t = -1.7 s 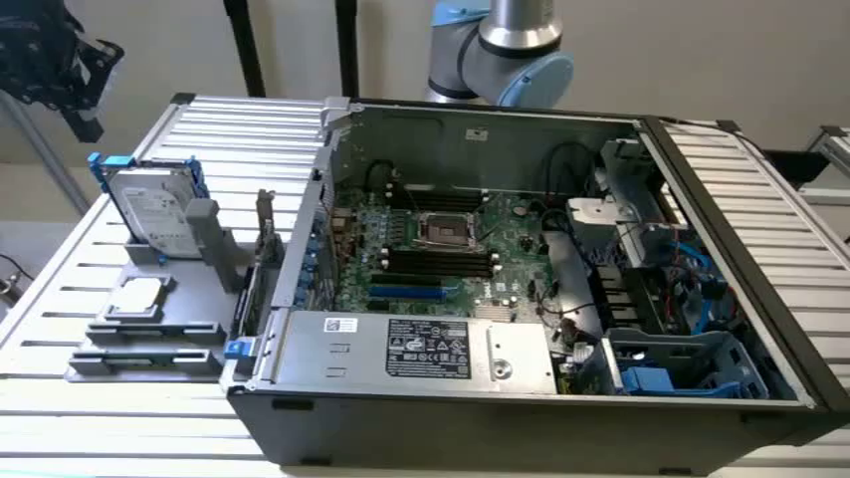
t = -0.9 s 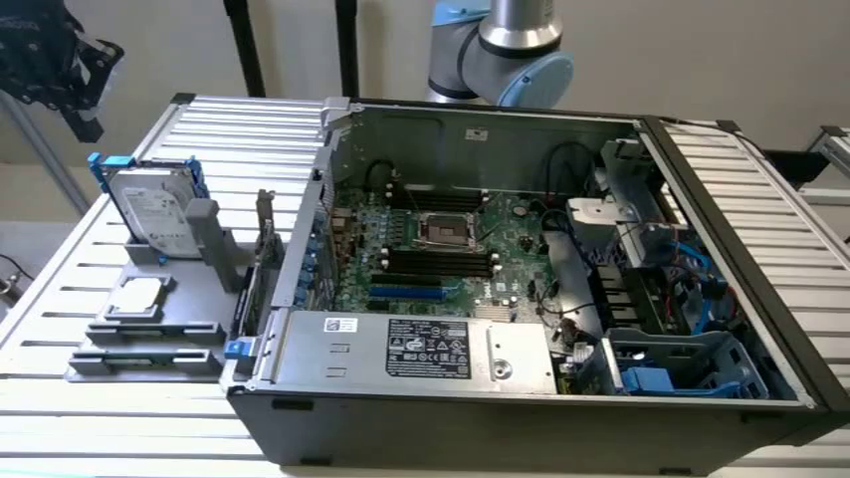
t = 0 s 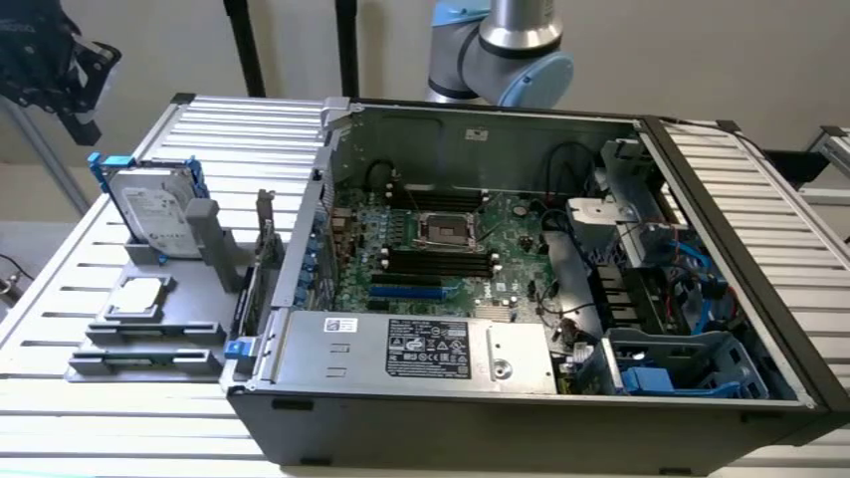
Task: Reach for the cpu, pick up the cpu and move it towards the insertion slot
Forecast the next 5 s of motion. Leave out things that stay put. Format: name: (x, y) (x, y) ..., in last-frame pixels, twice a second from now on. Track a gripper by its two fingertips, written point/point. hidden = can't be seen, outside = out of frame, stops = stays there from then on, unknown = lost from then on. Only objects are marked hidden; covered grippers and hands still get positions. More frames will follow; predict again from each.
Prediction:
gripper: (90, 136)/(90, 136) (83, 147)/(82, 147) (75, 159)/(75, 158) (70, 168)/(69, 168) (69, 169)/(69, 169) (76, 170)/(63, 169) (87, 171)/(48, 168) (96, 171)/(33, 167) (102, 175)/(28, 171) (103, 182)/(31, 178) (105, 188)/(33, 185)

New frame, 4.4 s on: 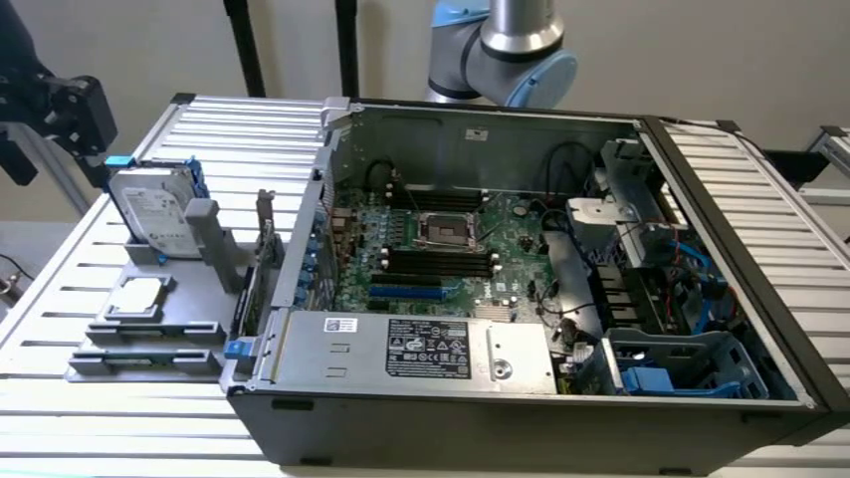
gripper: (103, 180)/(30, 177) (104, 187)/(33, 184) (106, 194)/(36, 191) (108, 200)/(39, 197) (111, 206)/(43, 204) (115, 213)/(48, 210) (119, 218)/(53, 216) (122, 224)/(57, 222) (125, 230)/(62, 228) (129, 235)/(66, 234) (133, 240)/(71, 239)

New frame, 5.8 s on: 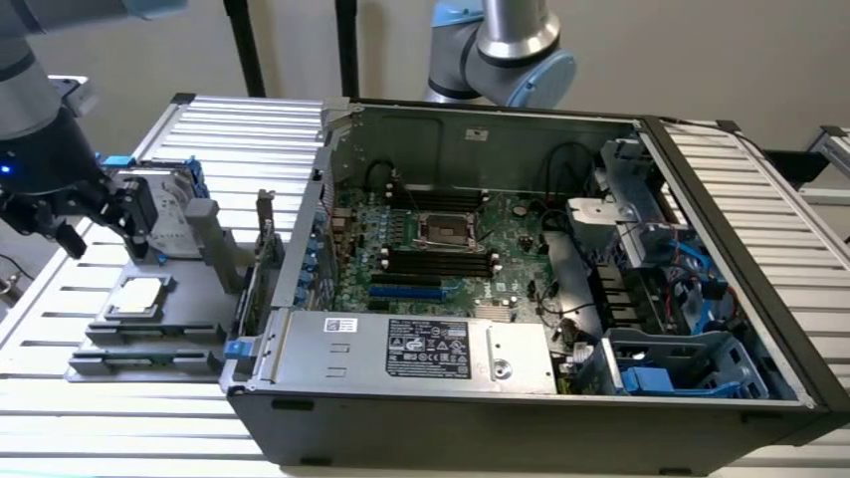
gripper: (139, 248)/(78, 248) (142, 253)/(82, 253) (145, 258)/(86, 258) (147, 261)/(89, 261) (147, 261)/(88, 261) (147, 261)/(88, 261) (147, 262)/(89, 262) (149, 265)/(92, 265) (152, 269)/(96, 269) stops

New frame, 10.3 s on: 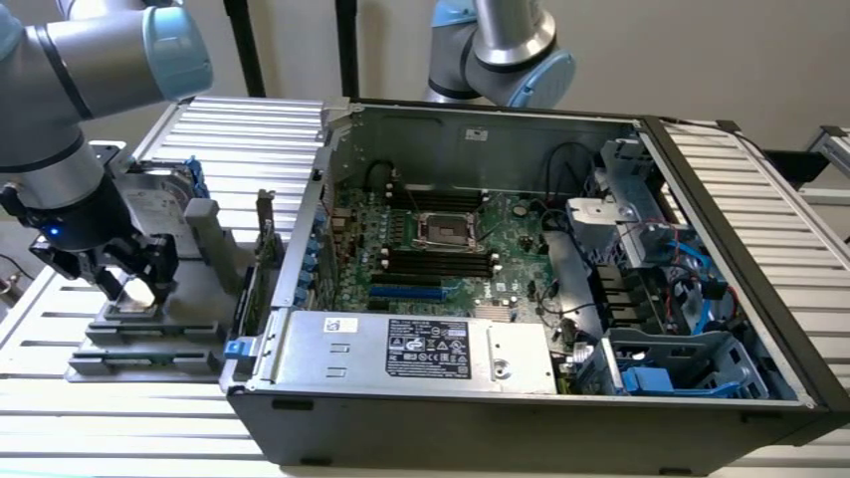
silver square CPU: (137, 296) (137, 296) (137, 296) (137, 296) (137, 296) (137, 296) (137, 296) (134, 292) (131, 287) (128, 281) (125, 270)
gripper: (160, 288)/(108, 287) (158, 288)/(112, 287) (158, 288)/(112, 287) (158, 288)/(112, 287) (155, 289)/(116, 288) (155, 289)/(116, 288) (155, 289)/(116, 287) (154, 287)/(115, 286) (152, 285)/(113, 283) (148, 278)/(107, 276) (142, 267)/(100, 265)

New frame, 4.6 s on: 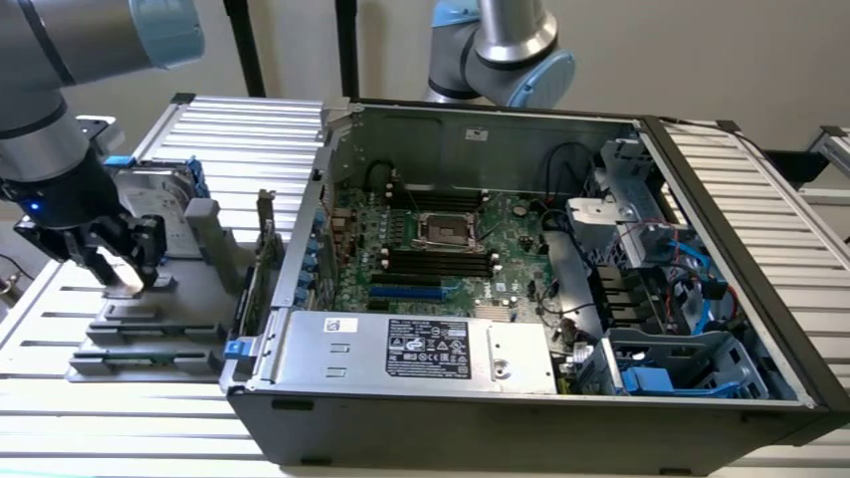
silver square CPU: (127, 280) (124, 267) (121, 254) (118, 240) (114, 227) (124, 217) (142, 209) (160, 201) (178, 193) (201, 187) (224, 182)
gripper: (147, 276)/(106, 274) (141, 265)/(99, 262) (137, 253)/(94, 250) (134, 240)/(89, 237) (137, 227)/(90, 224) (150, 213)/(102, 210) (169, 203)/(120, 200) (191, 198)/(142, 195) (214, 194)/(165, 190) (237, 190)/(188, 186) (260, 186)/(212, 182)

